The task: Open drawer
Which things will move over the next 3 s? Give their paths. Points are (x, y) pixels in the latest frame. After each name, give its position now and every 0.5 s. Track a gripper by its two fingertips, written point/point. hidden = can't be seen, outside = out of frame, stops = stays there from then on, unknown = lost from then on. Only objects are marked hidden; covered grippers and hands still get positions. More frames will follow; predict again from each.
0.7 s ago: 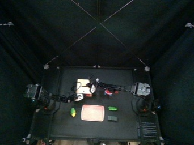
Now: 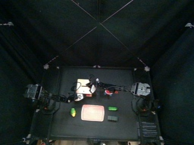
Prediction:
wooden drawer with red front: (85, 91) (85, 92) (84, 94) (84, 96) (84, 98) stops
left gripper: (85, 97)/(85, 95) (86, 99)/(85, 97) (86, 101)/(85, 100) (85, 103)/(85, 102) (85, 105)/(85, 104) (85, 106)/(85, 104) (84, 106)/(84, 105)

